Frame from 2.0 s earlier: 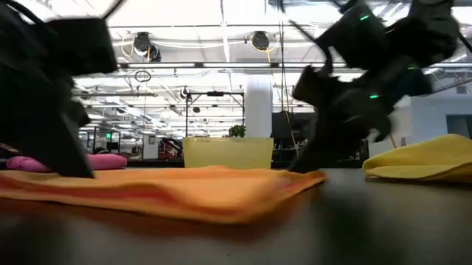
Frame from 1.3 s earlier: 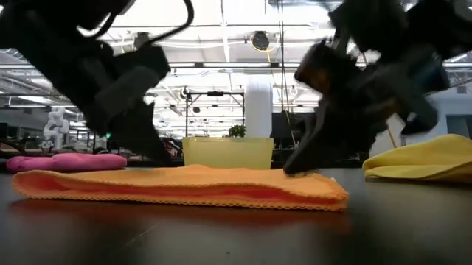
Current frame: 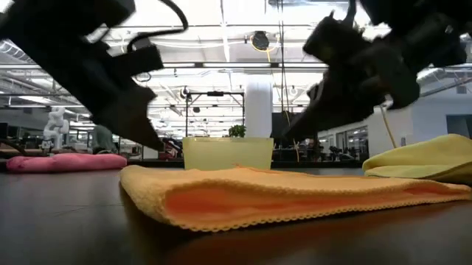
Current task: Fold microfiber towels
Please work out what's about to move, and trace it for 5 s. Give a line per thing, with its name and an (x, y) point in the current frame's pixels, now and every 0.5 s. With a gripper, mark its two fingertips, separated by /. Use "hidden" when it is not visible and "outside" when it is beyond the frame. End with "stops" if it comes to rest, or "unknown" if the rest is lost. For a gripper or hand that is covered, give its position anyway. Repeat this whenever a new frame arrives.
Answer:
orange microfiber towel: (269, 192) (223, 184) (218, 185) (214, 185) (221, 185) (226, 185) (226, 185) (250, 165) (279, 137) (266, 139) (253, 140)
left gripper: (163, 151)/(160, 149) (143, 174)/(139, 172) (152, 160)/(148, 158) (144, 168)/(139, 167) (150, 156)/(145, 155) (162, 145)/(158, 143) (180, 144)/(176, 141) (179, 158)/(176, 156) (168, 170)/(165, 168) stops
right gripper: (287, 138)/(283, 135) (316, 168)/(310, 164) (322, 168)/(317, 164) (309, 175)/(302, 170) (292, 138)/(286, 132) (271, 145)/(255, 130) (249, 191)/(229, 169) (287, 163)/(284, 144) (344, 111)/(338, 95) (300, 109)/(295, 98) (256, 108)/(251, 101)

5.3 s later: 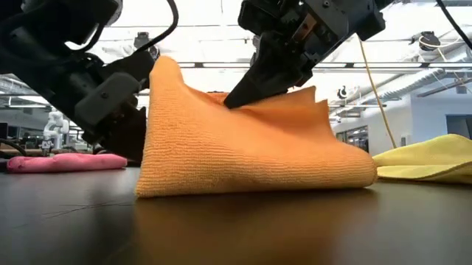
orange microfiber towel: (245, 141) (242, 148) (238, 157) (237, 160) (240, 170) (240, 170) (241, 171) (243, 172) (238, 174) (235, 174) (240, 174)
left gripper: (170, 170)/(166, 168) (164, 168)/(161, 166) (154, 161)/(151, 159) (156, 145)/(154, 142) (169, 121)/(170, 116) (164, 148)/(162, 145) (162, 168)/(158, 166) (173, 162)/(170, 160) (173, 161)/(169, 159) (164, 167)/(160, 165) (174, 154)/(171, 152)
right gripper: (229, 107)/(225, 102) (227, 117)/(223, 113) (223, 133)/(219, 129) (220, 141)/(216, 137) (218, 163)/(213, 159) (219, 163)/(215, 158) (226, 161)/(222, 156) (254, 154)/(250, 150) (271, 159)/(267, 155) (266, 164)/(262, 161) (274, 155)/(271, 152)

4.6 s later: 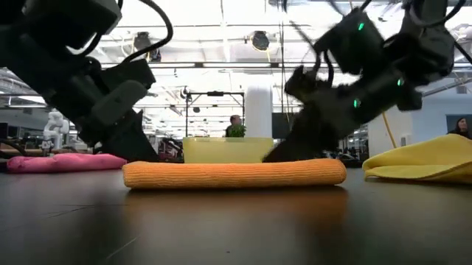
orange microfiber towel: (235, 174) (241, 174) (246, 175) (251, 176) (251, 176) (249, 177) (242, 177) (230, 177) (214, 177) (213, 176) (207, 180)
left gripper: (162, 169)/(158, 166) (177, 151)/(174, 148) (183, 138)/(181, 134) (187, 126)/(186, 122) (190, 122)/(189, 117) (184, 133)/(182, 129) (161, 172)/(158, 169) (172, 164)/(169, 162) (181, 153)/(178, 150) (199, 144)/(198, 141) (200, 140)/(199, 136)
right gripper: (264, 166)/(260, 163) (277, 153)/(274, 150) (290, 144)/(286, 140) (303, 137)/(298, 132) (315, 147)/(310, 141) (325, 162)/(319, 156) (328, 176)/(319, 172) (319, 176)/(312, 171) (301, 172)/(296, 168) (292, 153)/(288, 149) (288, 136)/(285, 133)

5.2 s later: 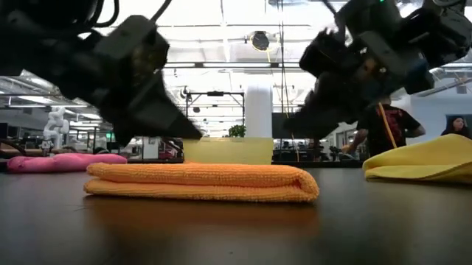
orange microfiber towel: (204, 182) (205, 181) (240, 180) (246, 180) (248, 179) (255, 178) (256, 178) (257, 178) (257, 179) (262, 171) (269, 146)
left gripper: (201, 138)/(200, 135) (192, 170)/(188, 168) (192, 149)/(191, 146) (196, 165)/(193, 163) (198, 157)/(197, 153) (193, 166)/(190, 164) (201, 159)/(200, 155) (207, 154)/(207, 150) (204, 161)/(203, 157) (199, 169)/(198, 164) (196, 174)/(194, 170)
right gripper: (287, 130)/(283, 126) (295, 172)/(290, 168) (288, 146)/(284, 141) (297, 168)/(292, 164) (276, 161)/(272, 158) (275, 160)/(271, 156) (282, 137)/(278, 131) (283, 128)/(274, 120) (259, 172)/(244, 157) (256, 174)/(253, 155) (270, 123)/(267, 107)

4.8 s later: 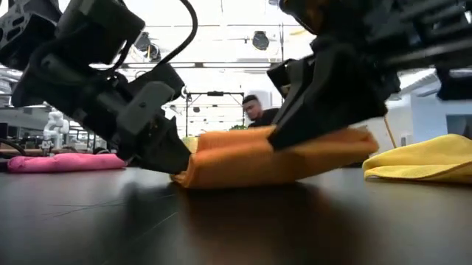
orange microfiber towel: (269, 157) (269, 131) (255, 142) (243, 152) (242, 160) (239, 163) (236, 163) (232, 163) stops
left gripper: (196, 175)/(194, 172) (196, 172)/(194, 169) (184, 174)/(182, 171) (172, 178)/(171, 174) (164, 182)/(165, 177) (166, 172)/(168, 167) (176, 153)/(178, 148) (186, 134)/(187, 129) (191, 134)/(190, 130) (191, 148)/(189, 145) (192, 162)/(189, 159)
right gripper: (273, 146)/(271, 127) (266, 87)/(261, 77) (243, 112)/(239, 105) (224, 136)/(219, 131) (218, 151)/(214, 147) (215, 157)/(211, 154) (213, 157)/(210, 153) (212, 157)/(208, 153) (223, 157)/(219, 154) (242, 158)/(238, 154) (260, 158)/(257, 155)

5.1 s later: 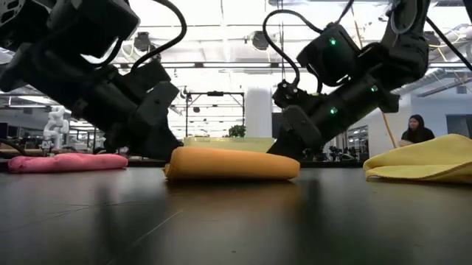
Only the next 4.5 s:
orange microfiber towel: (232, 164) (232, 167) (232, 168) (228, 168) (224, 168) (223, 168) (229, 168) (229, 168) (229, 169) (234, 165)
left gripper: (188, 163)/(185, 160) (189, 151)/(188, 147) (184, 168)/(182, 165) (182, 160)/(180, 157) (179, 153)/(178, 149) (167, 165)/(170, 160) (156, 144)/(156, 139) (198, 141)/(198, 136) (199, 155)/(201, 151) (215, 120)/(217, 113)
right gripper: (266, 160)/(263, 156) (256, 144)/(253, 140) (266, 161)/(263, 158) (264, 156)/(261, 152) (261, 150)/(258, 146) (264, 151)/(261, 148) (280, 131)/(277, 127) (290, 133)/(271, 127) (274, 175)/(255, 154) (271, 170)/(269, 149)

